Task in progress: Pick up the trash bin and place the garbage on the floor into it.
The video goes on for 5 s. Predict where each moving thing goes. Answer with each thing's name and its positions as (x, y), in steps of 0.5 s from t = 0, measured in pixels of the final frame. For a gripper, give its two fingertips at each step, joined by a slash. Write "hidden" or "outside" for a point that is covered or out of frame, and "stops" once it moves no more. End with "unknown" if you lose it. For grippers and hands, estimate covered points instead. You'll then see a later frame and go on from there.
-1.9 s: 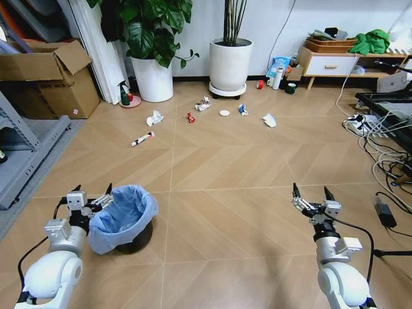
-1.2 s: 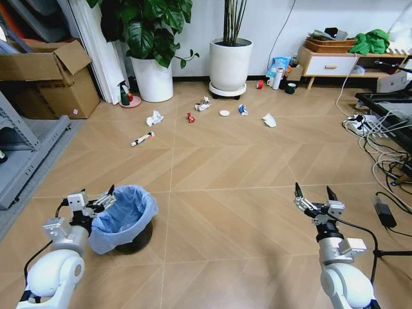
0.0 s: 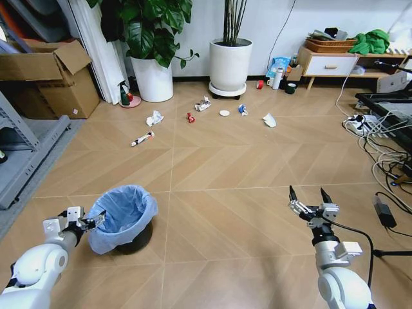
trash bin with blue liner: (124, 219) (125, 219) (125, 217) (126, 213) (125, 209) stops
long black-and-white wrapper: (143, 139) (143, 139) (143, 139) (142, 139) (141, 141) (140, 144) (144, 152) (154, 161) (165, 170) (176, 184) (188, 202)
crumpled white tissue: (154, 118) (154, 118) (154, 118) (154, 118) (153, 120) (153, 123) (156, 129) (166, 136) (176, 142) (186, 153) (197, 166)
robot's left gripper: (84, 215)/(104, 212) (98, 216)/(103, 215) (101, 216)/(101, 216) (97, 208)/(98, 208) (93, 204)/(94, 204) stops
robot's right gripper: (319, 189)/(292, 187) (318, 189)/(292, 188) (318, 190)/(291, 188) (331, 215)/(302, 215) (325, 213)/(297, 213) (324, 209)/(296, 209) stops

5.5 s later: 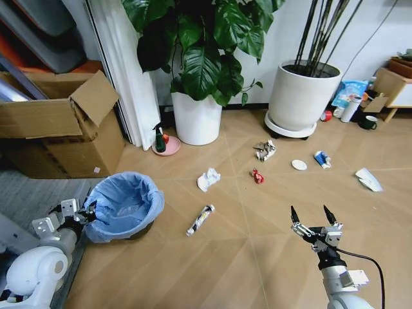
long black-and-white wrapper: (200, 220) (205, 240) (207, 250) (207, 250) (207, 250) (207, 250) (207, 250) (207, 250) (207, 250) (207, 250) (208, 254)
crumpled white tissue: (209, 180) (213, 194) (214, 200) stops
robot's right gripper: (321, 206)/(294, 208) (306, 207)/(281, 211) (270, 222)/(256, 239) (241, 226)/(240, 248) (211, 225)/(215, 247) (209, 237)/(220, 258) (210, 234)/(223, 253) (207, 241)/(221, 258) (208, 245)/(221, 262) (206, 244)/(218, 262) (208, 251)/(217, 265)

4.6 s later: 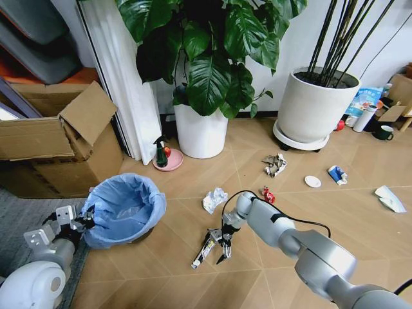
trash bin with blue liner: (124, 211) (124, 208) (124, 206) (126, 208) (128, 212) (141, 216) (144, 216) (142, 215) (140, 213) stops
long black-and-white wrapper: (207, 250) (208, 255) (210, 260) (206, 250) (196, 196) (162, 157) (126, 175) (124, 190) (121, 205) (118, 220) (120, 220)
robot's left gripper: (92, 207)/(92, 207) (91, 204)/(92, 204) (91, 203)/(91, 203) (92, 205)/(93, 205) (98, 206)/(99, 206) (112, 208)/(113, 208) (116, 207)/(116, 207) (113, 206)/(114, 206) (108, 205)/(109, 205) stops
robot's right gripper: (206, 245)/(217, 262) (208, 252)/(216, 265) (212, 259)/(213, 262) (212, 255)/(212, 255) (199, 194)/(199, 194) (165, 159)/(165, 159) (127, 181)/(127, 181) (134, 193)/(131, 203) (176, 170)/(165, 184) (238, 177)/(223, 185) (245, 191)/(229, 195)

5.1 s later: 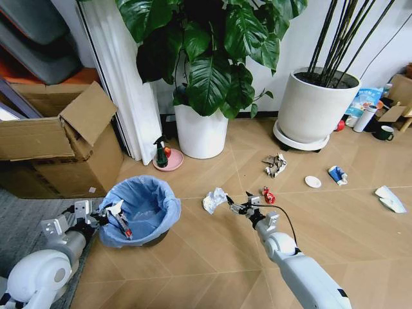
robot's right gripper: (244, 192)/(228, 196) (238, 191)/(221, 193) (235, 192)/(219, 195) (228, 191)/(213, 195) (227, 191)/(211, 195) (225, 190)/(213, 193) (222, 192)/(218, 194) (221, 194)/(221, 194) (219, 195)/(219, 195) (212, 186)/(212, 186) (209, 178)/(209, 178)

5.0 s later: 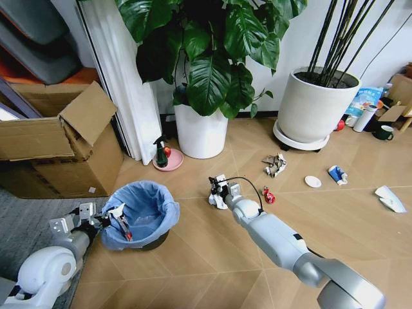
trash bin with blue liner: (140, 216) (138, 214) (140, 214) (140, 214) (139, 213) (138, 211) (139, 211) (138, 212) (139, 218) (149, 221) (156, 220)
long black-and-white wrapper: (121, 223) (119, 221) (120, 221) (120, 221) (119, 220) (119, 219) (119, 219) (118, 220) (120, 225) (130, 226) (136, 225)
crumpled white tissue: (218, 198) (218, 198) (218, 198) (218, 198) (218, 198) (218, 198) (220, 196) (218, 194) (209, 165) (186, 143) (166, 154)
robot's left gripper: (112, 209)/(112, 209) (109, 208)/(110, 208) (110, 207)/(111, 207) (111, 207)/(111, 207) (110, 206)/(110, 206) (109, 205)/(110, 205) (109, 204)/(110, 204) (109, 205)/(109, 205) (109, 210)/(110, 210) (125, 209)/(126, 209) (133, 204)/(133, 204)
robot's right gripper: (209, 178)/(209, 178) (215, 184)/(214, 185) (236, 194)/(225, 197) (236, 198)/(220, 205) (230, 199)/(215, 207) (225, 202)/(215, 208) (223, 203)/(220, 205) (221, 202)/(221, 202) (212, 176)/(212, 176) (201, 150)/(200, 150) (168, 177)/(168, 177)

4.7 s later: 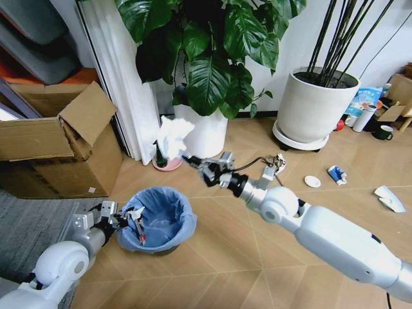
trash bin with blue liner: (156, 221) (155, 219) (154, 217) (152, 217) (151, 215) (152, 214) (153, 215) stops
long black-and-white wrapper: (137, 226) (136, 224) (135, 222) stops
crumpled white tissue: (174, 138) (161, 164) (147, 189) (153, 216) (156, 225) (157, 225) (159, 226) stops
robot's left gripper: (131, 208)/(132, 208) (131, 204)/(131, 204) (128, 204)/(129, 204) (128, 204)/(128, 204) (124, 203)/(125, 203) (121, 205)/(122, 205) (124, 207)/(125, 207) stops
robot's right gripper: (185, 157)/(185, 157) (163, 185)/(163, 185) (158, 198)/(156, 203) (166, 198)/(159, 216) (230, 155)/(214, 165) (294, 187)/(276, 188) (305, 211)/(286, 209) (304, 212)/(285, 211) (303, 212)/(285, 211) (300, 211)/(282, 212) (279, 221)/(262, 228)

